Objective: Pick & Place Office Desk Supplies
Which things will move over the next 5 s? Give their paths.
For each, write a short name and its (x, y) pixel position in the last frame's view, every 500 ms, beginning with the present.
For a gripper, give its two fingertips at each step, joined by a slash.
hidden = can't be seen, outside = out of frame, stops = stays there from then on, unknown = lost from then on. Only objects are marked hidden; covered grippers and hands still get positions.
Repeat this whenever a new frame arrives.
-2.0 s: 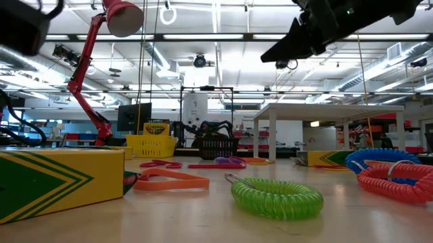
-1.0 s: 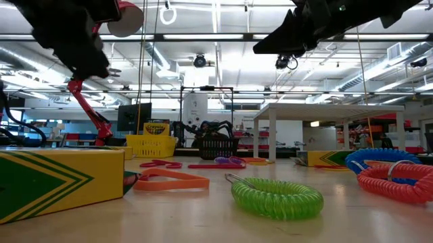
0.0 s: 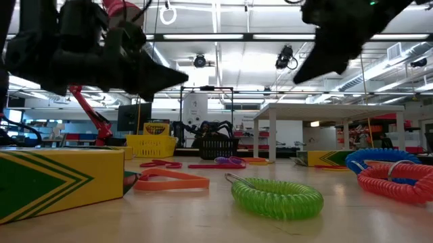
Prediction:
blue coil wristband: (384, 166) (384, 166) (384, 166) (384, 167) (317, 108) (249, 88) (230, 102) (218, 119) (216, 133) hidden hidden
robot's left gripper: (188, 78)/(188, 78) (207, 103)/(207, 102) (209, 93)/(209, 93) (206, 92)/(206, 92) (173, 95)/(173, 95) (173, 94)/(172, 93) (172, 95)/(172, 95) (173, 98)/(173, 97) (173, 98)/(173, 98) (176, 97)/(176, 96) (170, 100)/(170, 100)
robot's right gripper: (296, 82)/(296, 82) (408, 131)/(403, 140) (377, 141)/(374, 152) (376, 164)/(375, 166) (312, 98)/(311, 99) (246, 85)/(247, 85) (221, 91)/(222, 91) (216, 121)/(217, 121) (216, 134)/(218, 134) (212, 133)/(217, 133) (215, 93)/(216, 93)

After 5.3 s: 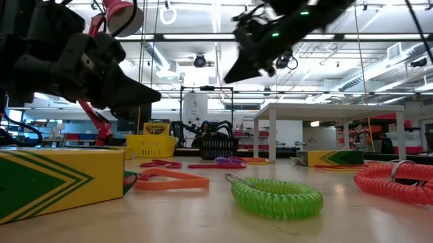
Crayola crayon box: (330, 159) (330, 159) (330, 159) (330, 159) (329, 159) (319, 159) (308, 159) (308, 159) (293, 159) (289, 159) (289, 159)
robot's left gripper: (160, 97)/(160, 96) (151, 78)/(151, 77) (144, 107)/(144, 105) (139, 129)/(139, 127) (143, 128)/(143, 127) (143, 128)/(143, 127) (143, 128)/(144, 127) (144, 127)/(144, 126) (146, 124)/(146, 123) (153, 116)/(153, 115) (153, 117)/(153, 115)
robot's right gripper: (226, 82)/(226, 82) (252, 74)/(253, 74) (280, 110)/(281, 111) (338, 135)/(343, 133) (353, 141)/(355, 140) (339, 153)/(339, 153) (325, 135)/(325, 135) (324, 145)/(324, 144) (304, 137)/(304, 137) (293, 127)/(297, 132) (278, 127)/(298, 135)

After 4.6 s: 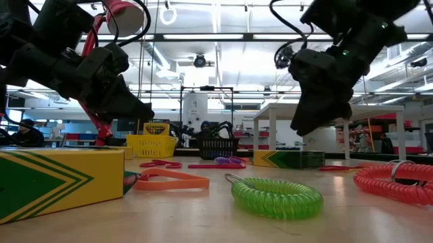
Crayola crayon box: (289, 159) (289, 159) (289, 159) (288, 159) (282, 156) (255, 134) (242, 117) (235, 109) (226, 112) (217, 117) (207, 123)
robot's left gripper: (153, 116)/(153, 115) (153, 117)/(153, 115) (152, 117)/(152, 115) (152, 117)/(152, 115) (156, 118)/(157, 116) (170, 116)/(173, 102) (204, 113)/(209, 96) (206, 107)/(208, 98) (206, 103)/(207, 103) (205, 109)/(205, 109) (192, 101)/(192, 101)
robot's right gripper: (292, 129)/(299, 135) (277, 134)/(300, 141) (272, 143)/(298, 148) (272, 161)/(297, 162) (274, 161)/(293, 161) (246, 134)/(260, 135) (232, 112)/(245, 111) (226, 107)/(238, 106) (225, 106)/(237, 105) (217, 97)/(234, 100) (226, 91)/(236, 97)

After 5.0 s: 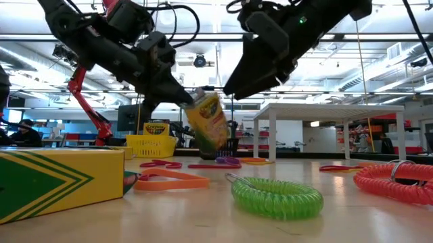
Crayola crayon box: (207, 123) (192, 123) (176, 123) (161, 129) (159, 120) (155, 134) (150, 137) (159, 130) (163, 129) (164, 136) (166, 137)
twisted pink-red rubber band: (161, 164) (161, 164) (161, 164) (158, 161) (152, 160) (148, 159) (147, 159) (139, 161) (134, 162) stops
robot's left gripper: (192, 101)/(192, 101) (162, 84)/(162, 84) (162, 97)/(162, 97) (141, 116)/(141, 116) (151, 90)/(151, 90) (148, 114)/(148, 114) (143, 116)/(143, 116) (151, 93)/(151, 93) (156, 112)/(155, 112) (159, 115)/(159, 115) (163, 119)/(162, 119)
robot's right gripper: (226, 91)/(236, 97) (235, 86)/(235, 86) stops

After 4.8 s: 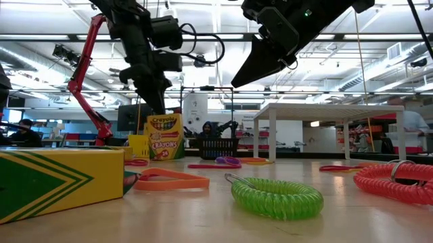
Crayola crayon box: (166, 136) (166, 137) (166, 135) (163, 130) (161, 124) (160, 110) (156, 114) (153, 125) (153, 129) (153, 134) (153, 137)
robot's left gripper: (161, 118)/(161, 118) (165, 118)/(162, 118) (172, 111)/(167, 109) (175, 129)/(170, 129) (172, 126)/(169, 126) (167, 95)/(164, 95) (161, 102)/(159, 103) (159, 117)/(156, 117) (159, 126)/(156, 126) (159, 125)/(157, 126) (158, 129)/(155, 130)

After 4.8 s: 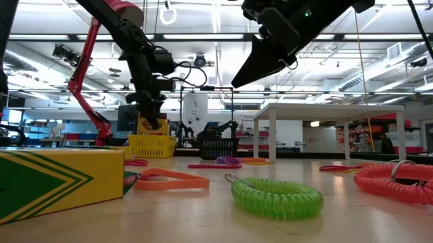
long pink rubber band: (216, 165) (216, 165) (216, 165) (216, 165) (216, 165) (216, 165) (216, 165) (216, 165) (218, 161) (219, 155) (218, 148)
robot's left gripper: (158, 127)/(156, 128) (158, 128)/(153, 130) (157, 121)/(153, 124) (156, 106)/(153, 107) (151, 128)/(151, 128) (174, 112)/(174, 112) (174, 100)/(174, 99) (169, 100)/(169, 100) (170, 101)/(170, 100) (172, 100)/(172, 100) (172, 98)/(169, 91)
robot's right gripper: (234, 85)/(234, 85) (233, 85)/(234, 85) (233, 85)/(234, 85) (233, 85)/(234, 85) (233, 84)/(233, 84) (227, 98)/(227, 98) (234, 121)/(235, 121) (239, 157)/(249, 159) (236, 163)/(248, 163) (239, 155)/(240, 155) (212, 116)/(212, 116)

